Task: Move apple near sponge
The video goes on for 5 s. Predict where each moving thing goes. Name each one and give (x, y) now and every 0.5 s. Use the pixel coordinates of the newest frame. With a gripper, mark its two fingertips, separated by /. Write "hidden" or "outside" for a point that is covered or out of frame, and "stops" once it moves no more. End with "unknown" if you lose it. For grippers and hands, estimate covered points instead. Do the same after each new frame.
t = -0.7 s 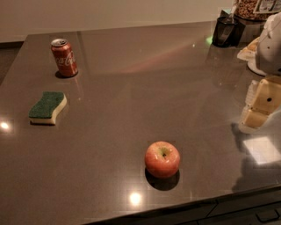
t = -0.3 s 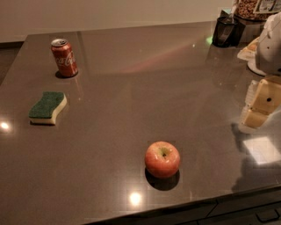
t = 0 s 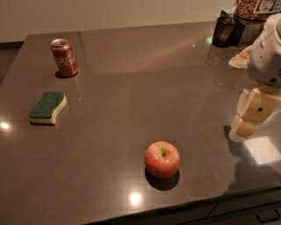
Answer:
red apple: (162, 160) (162, 160) (162, 160) (162, 160) (162, 160) (161, 153) (159, 146) (152, 137) (132, 122) (113, 110) (96, 103)
robot gripper: (234, 140)/(229, 64) (206, 163)/(199, 85) (191, 180)/(180, 99) (183, 192)/(169, 110) (175, 204)/(157, 120) (168, 188)/(155, 122) (162, 172)/(154, 123) (151, 156)/(147, 120) (130, 140)/(128, 109) (110, 127)/(110, 98) (94, 120)/(95, 93)

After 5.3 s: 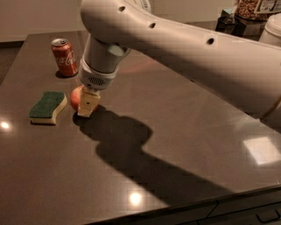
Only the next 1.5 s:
red apple: (85, 99) (80, 101) stops
robot gripper: (83, 116)/(84, 89) (79, 116)/(80, 91) (77, 116)/(78, 91) (77, 123)/(78, 82)

